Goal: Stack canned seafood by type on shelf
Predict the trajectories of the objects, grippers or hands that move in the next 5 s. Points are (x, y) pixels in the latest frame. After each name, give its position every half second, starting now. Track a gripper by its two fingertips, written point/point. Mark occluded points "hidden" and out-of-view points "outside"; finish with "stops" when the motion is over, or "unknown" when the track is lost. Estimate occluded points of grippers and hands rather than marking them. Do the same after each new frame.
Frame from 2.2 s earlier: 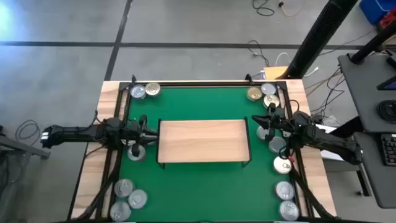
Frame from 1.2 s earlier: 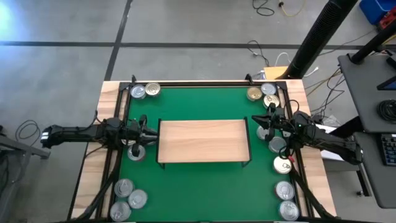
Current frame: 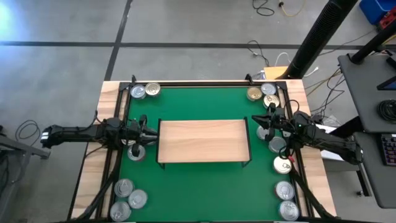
wooden shelf: (204, 141) (204, 141) (204, 141) (203, 141) (203, 140) (204, 141) (204, 141) (205, 142) (205, 140) (204, 134) (204, 128)
robot's left gripper: (159, 136)/(159, 139) (159, 136)/(159, 139) (159, 136)/(159, 139) (160, 135)/(159, 138) (158, 132)/(158, 135) (160, 134)/(159, 137) (157, 141)/(157, 143) (157, 138)/(156, 141) (163, 161)/(161, 165) (172, 190)/(170, 194) (174, 214)/(172, 218)
robot's right gripper: (249, 118)/(249, 118) (256, 105)/(256, 105) (251, 105)/(251, 104) (242, 118)/(242, 118) (222, 155)/(222, 155) (210, 164)/(210, 164) (208, 164)/(208, 163) (210, 172)/(210, 172) (208, 166)/(208, 165) (207, 156)/(207, 155) (207, 148)/(207, 148)

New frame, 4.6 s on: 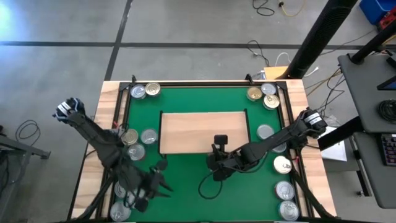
robot's left gripper: (173, 195)/(171, 199) (175, 218)/(173, 222) (182, 221)/outside outside (192, 214)/(191, 218) (199, 201)/(199, 205) (197, 197)/(197, 201) (202, 188)/(203, 192) (201, 187)/(201, 191) (194, 195)/(194, 199) (192, 195)/(192, 200)
robot's right gripper: (207, 153)/(207, 153) (206, 149)/(206, 149) (243, 182)/(243, 182) (266, 157)/(266, 156) (268, 142)/(268, 142) (271, 141)/(271, 141) (269, 132)/(269, 132) (262, 118)/(262, 118) (262, 127)/(262, 127) (266, 134)/(266, 134) (266, 144)/(266, 144)

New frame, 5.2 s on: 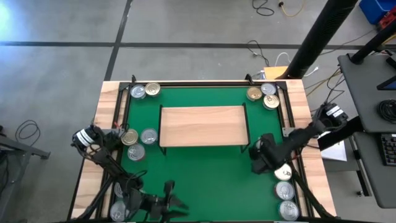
silver can: (262, 147) (246, 170) (226, 183) (223, 182) (218, 183) (211, 188) (206, 191) (205, 192) (207, 194) stops
robot's left gripper: (188, 213)/(187, 218) (193, 208)/(192, 212) (194, 204)/(194, 209) (200, 193)/(200, 197) (197, 189)/(197, 193) (198, 188)/(198, 192) (192, 193)/(192, 197) (197, 188)/(197, 192) (201, 188)/(202, 192) stops
robot's right gripper: (267, 151)/(267, 151) (252, 177)/(252, 177) (237, 193)/(237, 193) (237, 190)/(237, 189) (228, 201)/(231, 188) (224, 196)/(227, 180) (217, 206)/(220, 189) (206, 203)/(208, 187) (205, 201)/(208, 185) stops

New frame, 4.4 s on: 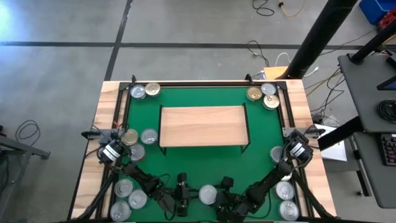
silver can: (208, 194) (208, 193) (209, 193) (209, 187) (210, 172) (210, 158) (204, 131) (203, 130) (200, 130) (201, 129) hidden
robot's left gripper: (202, 188)/(202, 193) (202, 189)/(203, 193) (203, 190)/(203, 194) (204, 189)/(204, 193) (199, 195)/(199, 199) (190, 171)/(190, 176) (193, 128)/(194, 133) (196, 126)/(197, 130) (201, 129)/(201, 134) (203, 131)/(203, 135) (203, 133)/(203, 137)
robot's right gripper: (204, 200)/(208, 184) (204, 199)/(208, 184) (205, 199)/(209, 182) (204, 197)/(208, 181) (210, 195)/(213, 179) (210, 172)/(214, 153) (202, 137)/(206, 121) (200, 140)/(204, 123) (197, 139)/(203, 123) (199, 140)/(205, 124) (206, 141)/(211, 125)

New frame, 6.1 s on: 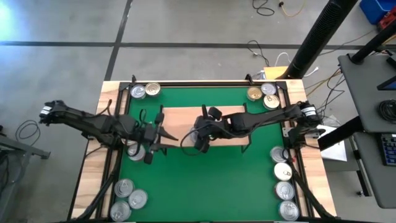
robot's left gripper: (178, 142)/(177, 146) (175, 155)/(173, 159) (173, 160)/(171, 165) (174, 161)/(172, 165) (176, 162)/(174, 167) (175, 163)/(173, 168) (175, 164)/(173, 168) (175, 164)/(173, 169) (168, 179)/(166, 184) (167, 180)/(165, 184) (169, 177)/(167, 181)
robot's right gripper: (194, 131)/(197, 125) (209, 123)/(211, 119) (228, 118)/(233, 114) (224, 125)/(227, 121) (224, 115)/(229, 110) (227, 115)/(231, 110) (230, 115)/(234, 110) (232, 111)/(236, 105) (246, 101)/(253, 97) (257, 109)/(262, 107) (264, 147)/(266, 145)

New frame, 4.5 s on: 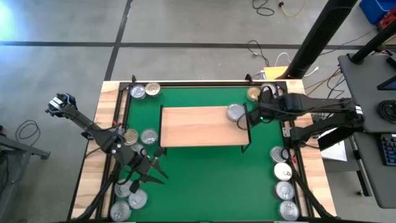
silver can: (278, 154) (278, 154) (278, 154) hidden (259, 168) (252, 172) (246, 176) (234, 182) (228, 186) (228, 186) (222, 188)
robot's left gripper: (167, 180)/(165, 184) (169, 177)/(167, 181) (169, 177)/(167, 182) (169, 178)/(167, 182) (170, 177)/(167, 181) (178, 184)/(175, 189) (182, 193)/(180, 197) (181, 199)/(179, 203) (188, 206)/(184, 212) (195, 213)/(191, 218) (202, 186)/(201, 192)
robot's right gripper: (257, 109)/(262, 107) (264, 147)/(266, 145) (275, 160)/(276, 160) (285, 156)/(285, 156) (272, 162)/(272, 162) (246, 180)/(246, 180) (248, 171)/(248, 171) (226, 182)/(226, 182) (222, 198)/(226, 189) (234, 200)/(243, 185) (226, 197)/(233, 182)

